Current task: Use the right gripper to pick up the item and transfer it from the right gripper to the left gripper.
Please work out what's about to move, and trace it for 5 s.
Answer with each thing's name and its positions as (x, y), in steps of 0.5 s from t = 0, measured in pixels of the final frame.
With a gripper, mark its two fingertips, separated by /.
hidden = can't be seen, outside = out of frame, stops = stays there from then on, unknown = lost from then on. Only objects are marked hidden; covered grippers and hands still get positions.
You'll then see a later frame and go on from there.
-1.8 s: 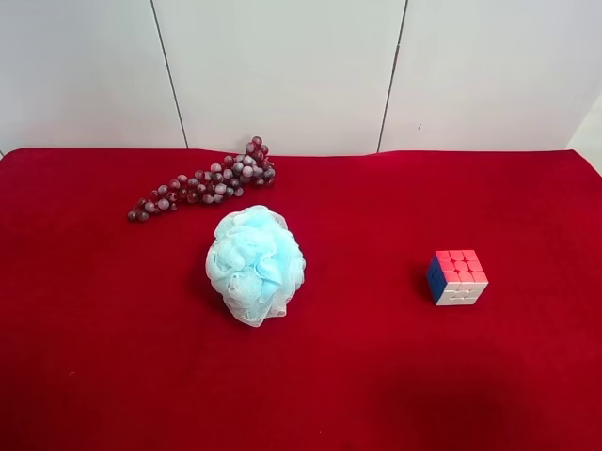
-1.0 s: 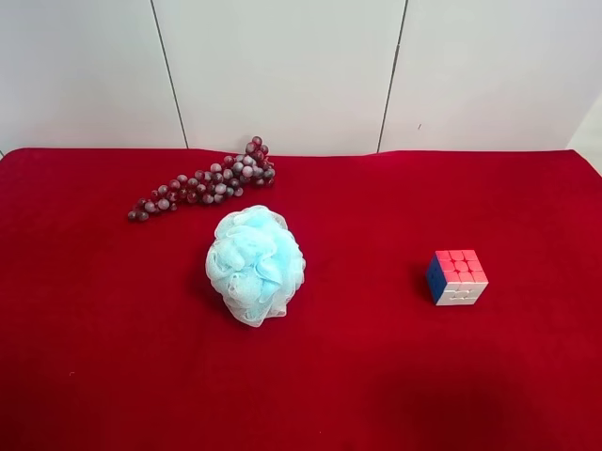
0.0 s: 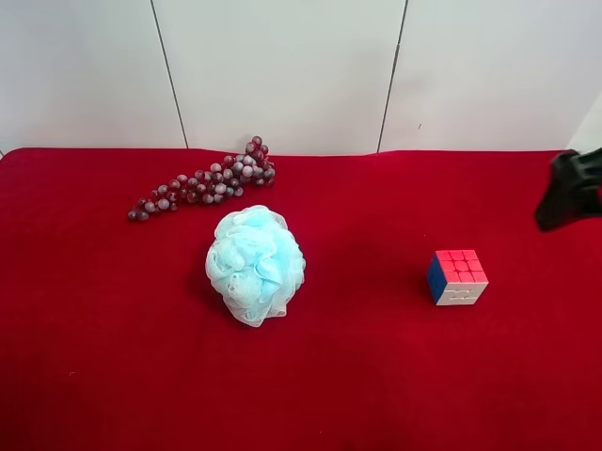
Rubik's cube: (457, 277) (457, 277) (457, 277) (457, 277) (455, 278) (453, 277) (456, 261) (466, 230) (453, 208) (388, 211) (322, 216)
right gripper: (541, 228)/(600, 224) (499, 242)/(564, 238) (458, 257)/(525, 252) (422, 272)/(492, 268) (427, 280)/(482, 275) (433, 279)/(479, 273) (435, 263)/(482, 255) (444, 231)/(496, 222) (431, 213)/(483, 197) (371, 223)/(409, 198) (310, 235)/(333, 203)

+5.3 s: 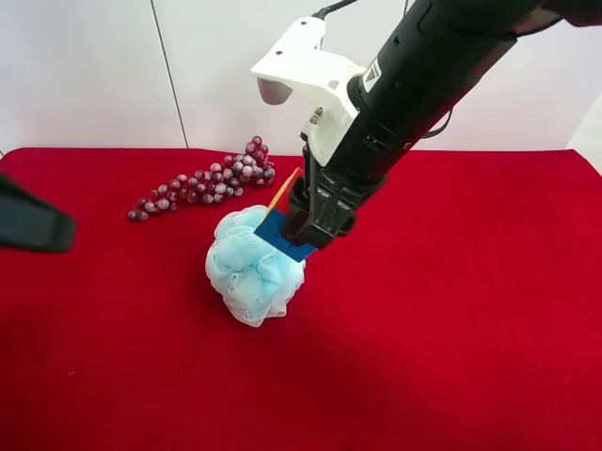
Rubik's cube: (298, 214) (262, 205) (254, 201) (251, 200) (236, 195) stops
right gripper: (288, 237)/(307, 202) (254, 230)/(274, 191) (246, 228)/(267, 187) (244, 226)/(264, 186) (227, 222)/(251, 181) (218, 221)/(246, 176) (212, 222)/(244, 163) (245, 230)/(279, 144) (334, 244)/(365, 150) outside outside
left gripper: (71, 235)/(0, 258) (175, 209)/(103, 232) (236, 178)/(170, 222) (255, 188)/(190, 234) (263, 181)/(205, 234) (266, 187)/(212, 229) (266, 195)/(215, 225) stops

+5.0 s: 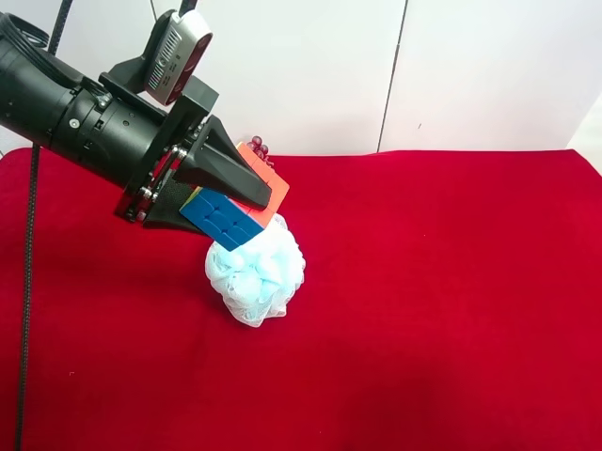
Rubik's cube: (234, 196) (234, 197) (234, 197) (235, 197) (184, 192) (109, 201) (82, 233) (89, 274) (90, 271) (88, 276) (88, 276)
left gripper: (267, 199)/(215, 227) (267, 200)/(215, 228) (267, 202)/(216, 228) (266, 206)/(216, 226) (211, 203)/(165, 216) (134, 214)/(92, 217) (106, 246)/(66, 242) (111, 285)/(73, 279) (113, 282)/(75, 275) (126, 282)/(54, 274) (107, 247)/(31, 241)

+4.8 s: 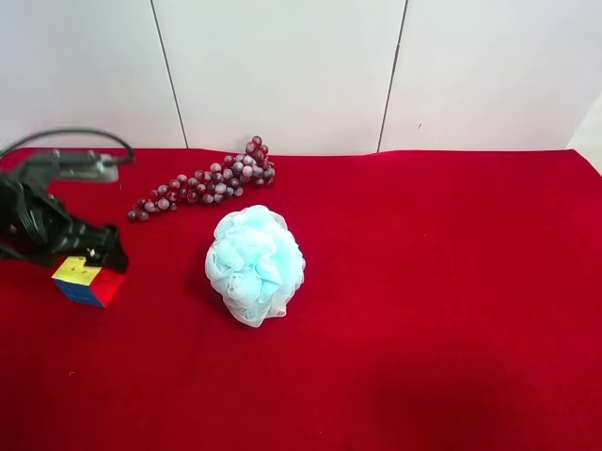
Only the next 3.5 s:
left gripper: (123, 268)/(51, 262) (83, 215)/(2, 209) (3, 211)/(0, 207) outside outside outside outside outside

